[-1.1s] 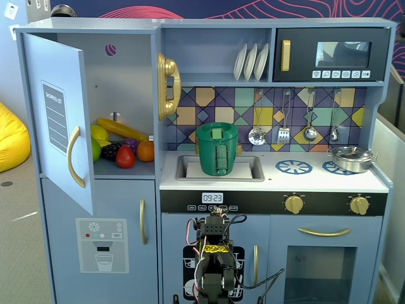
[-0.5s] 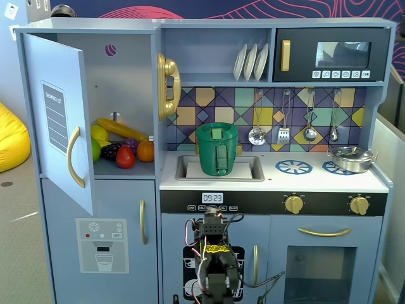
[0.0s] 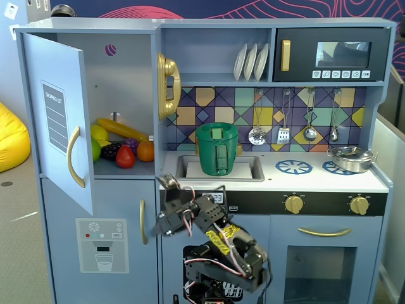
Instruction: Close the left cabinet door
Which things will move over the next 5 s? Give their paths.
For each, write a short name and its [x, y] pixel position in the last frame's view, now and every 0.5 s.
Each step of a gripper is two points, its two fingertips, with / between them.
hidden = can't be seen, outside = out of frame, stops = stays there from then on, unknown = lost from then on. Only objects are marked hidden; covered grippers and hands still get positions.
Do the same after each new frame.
blue cabinet door with shopping list: [59, 117] [59, 117] [59, 117] [59, 117] [62, 116] [86, 109] [91, 106] stops
black robot gripper: [150, 235]/[153, 232] [115, 194]/[118, 189] [84, 183]/[87, 176] [51, 185]/[54, 178] [54, 175]/[58, 168] [82, 154]/[88, 150] [106, 145]/[111, 143] [116, 143]/[121, 141] [110, 174]/[115, 171] [145, 198]/[149, 195] [179, 221]/[183, 220]

